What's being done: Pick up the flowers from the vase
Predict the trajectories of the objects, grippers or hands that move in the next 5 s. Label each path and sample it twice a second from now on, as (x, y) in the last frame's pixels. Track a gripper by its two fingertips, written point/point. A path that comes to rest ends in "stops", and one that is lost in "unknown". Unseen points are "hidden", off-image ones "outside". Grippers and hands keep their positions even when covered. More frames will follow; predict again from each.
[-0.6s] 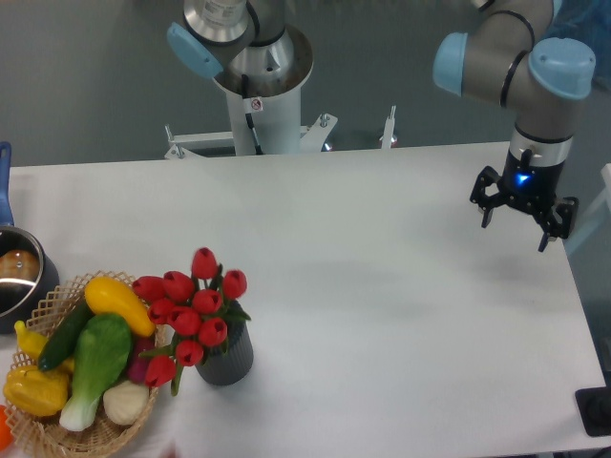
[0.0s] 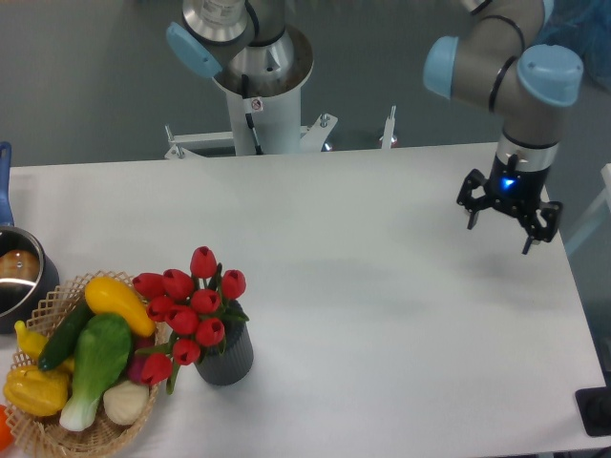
red tulip bouquet: (191, 316) (191, 316) (191, 316) (191, 316) (191, 316) (191, 316) (191, 316) (187, 314) (187, 323) (189, 319) (197, 301)
gripper: (528, 249)/(477, 227) (468, 249)/(420, 226) (419, 272)/(370, 247) (375, 290)/(325, 256) (301, 309)/(258, 267) (255, 313)/(216, 265) (240, 323)/(203, 272) (217, 321)/(191, 283) (202, 305)/(202, 305) (205, 303)/(205, 303) (206, 284)/(206, 284)

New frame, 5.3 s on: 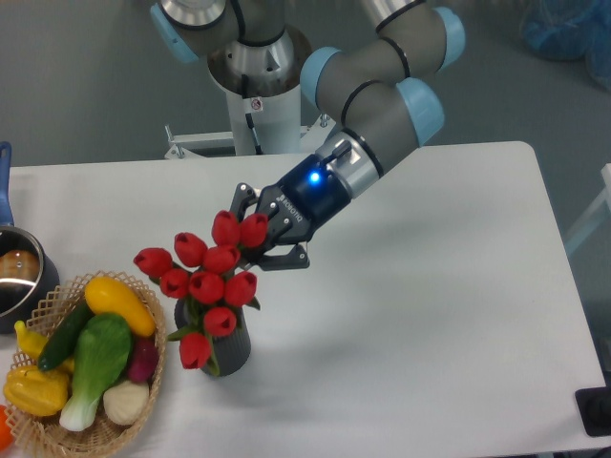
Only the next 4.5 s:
red tulip bouquet: (206, 285) (221, 266) (240, 249) (262, 232) (292, 221) (342, 243) (401, 284) (427, 284) (442, 279) (455, 275)
gripper: (217, 271)/(217, 271) (227, 254)/(227, 254) (239, 241)/(239, 241) (261, 225)/(261, 225) (283, 212)/(283, 212) (338, 235)/(338, 235) (400, 265)/(400, 265) (443, 267)/(443, 267) (463, 262)/(463, 262) (454, 242)/(454, 242)

